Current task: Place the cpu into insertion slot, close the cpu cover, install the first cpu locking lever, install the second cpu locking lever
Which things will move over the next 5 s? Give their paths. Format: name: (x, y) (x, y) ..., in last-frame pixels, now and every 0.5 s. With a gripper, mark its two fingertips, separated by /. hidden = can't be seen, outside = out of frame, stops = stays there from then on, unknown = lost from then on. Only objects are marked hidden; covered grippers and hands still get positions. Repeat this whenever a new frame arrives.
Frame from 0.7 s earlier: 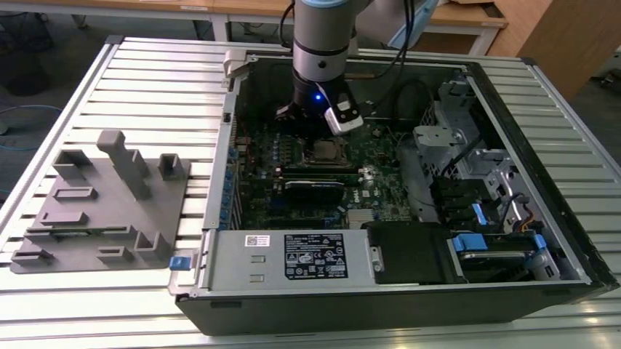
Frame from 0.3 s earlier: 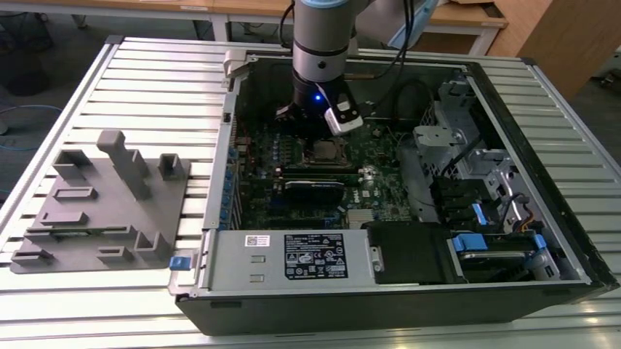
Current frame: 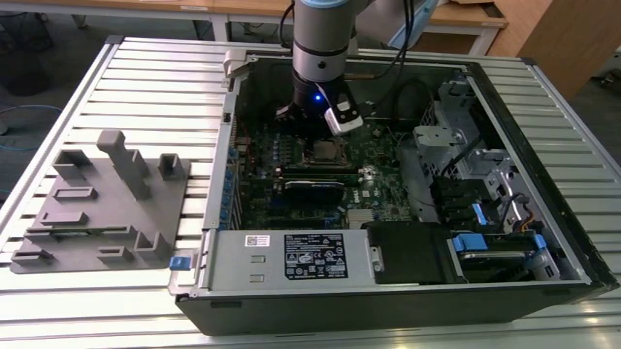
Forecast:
gripper: (311, 158)/(310, 158) (311, 157)/(311, 157) (311, 155)/(311, 155) (311, 152)/(311, 152) (312, 149)/(311, 149) (312, 149)/(311, 149) (314, 149)/(314, 149) (321, 149)/(321, 149) (327, 149)/(326, 149) stops

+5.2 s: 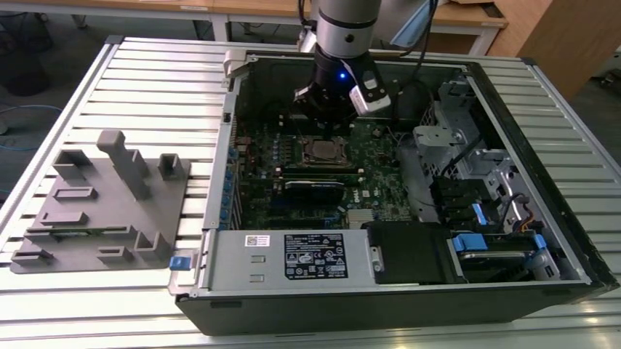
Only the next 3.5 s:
gripper: (328, 144)/(327, 144) (328, 144)/(328, 144) (327, 144)/(327, 144) (327, 144)/(327, 144) (325, 144)/(325, 144) (322, 144)/(322, 144) (318, 144)/(318, 144) (314, 144)/(313, 144)

